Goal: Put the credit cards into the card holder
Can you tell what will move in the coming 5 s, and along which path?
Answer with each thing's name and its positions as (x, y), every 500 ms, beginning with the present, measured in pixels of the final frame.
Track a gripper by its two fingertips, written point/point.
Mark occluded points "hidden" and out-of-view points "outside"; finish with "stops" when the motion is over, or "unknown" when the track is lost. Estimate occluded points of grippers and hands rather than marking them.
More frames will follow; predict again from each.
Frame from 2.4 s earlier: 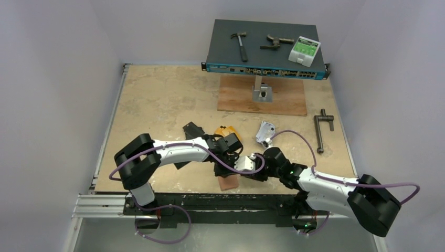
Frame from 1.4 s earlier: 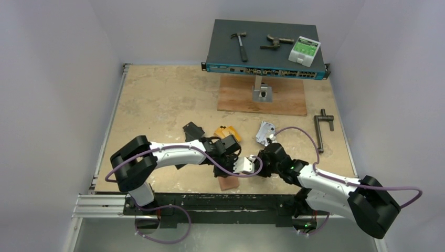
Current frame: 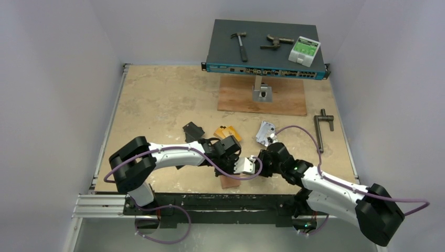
robot's left gripper: (228, 172)/(228, 175) (228, 169)/(227, 173) (222, 158)/(221, 164) (213, 161)/(210, 166) (220, 164)/(204, 175) (228, 171)/(218, 176) (221, 175)/(216, 177) (227, 172)/(216, 175) (229, 171)/(219, 175) (228, 173)/(223, 176) (227, 174)/(223, 176)
robot's right gripper: (248, 170)/(249, 171) (247, 169)/(248, 170) (246, 169)/(247, 169) (245, 169)/(246, 169) (245, 167)/(246, 167) (243, 167)/(244, 167) (245, 168)/(245, 168) (243, 167)/(244, 167) (241, 169)/(241, 169) (236, 169)/(237, 169) (236, 169)/(238, 169)

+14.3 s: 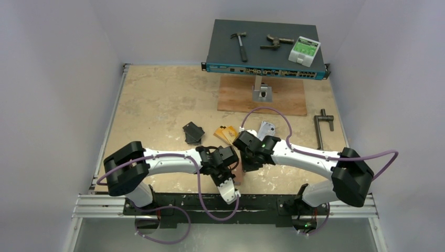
robot's left gripper: (225, 175)/(225, 175) (225, 175)/(225, 175) (225, 175)/(225, 175) (225, 175)/(224, 175) (225, 175)/(224, 175) (225, 174)/(223, 175) (224, 168)/(207, 182) (199, 139)/(193, 162) (177, 128)/(184, 149) (175, 128)/(185, 147) (168, 119)/(182, 136)
robot's right gripper: (245, 170)/(246, 170) (239, 169)/(241, 169) (235, 170)/(236, 169) (234, 170)/(235, 170) (234, 170)/(235, 170) (232, 171)/(233, 171) (231, 171)/(232, 171) (231, 172)/(232, 172) (231, 174)/(232, 174) (236, 173)/(242, 173) (228, 153)/(245, 151)

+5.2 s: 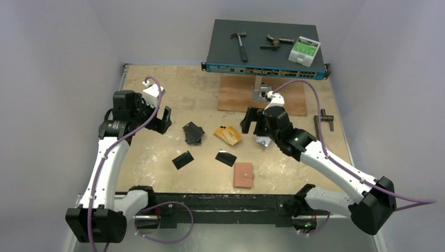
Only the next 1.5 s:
robot's left gripper: (152, 113)/(171, 123) (145, 121)/(164, 123) (150, 113)/(169, 115) (155, 114)/(174, 119)
robot's right gripper: (242, 122)/(262, 123) (286, 117)/(306, 124) (289, 108)/(309, 115) (292, 106)/(312, 112)

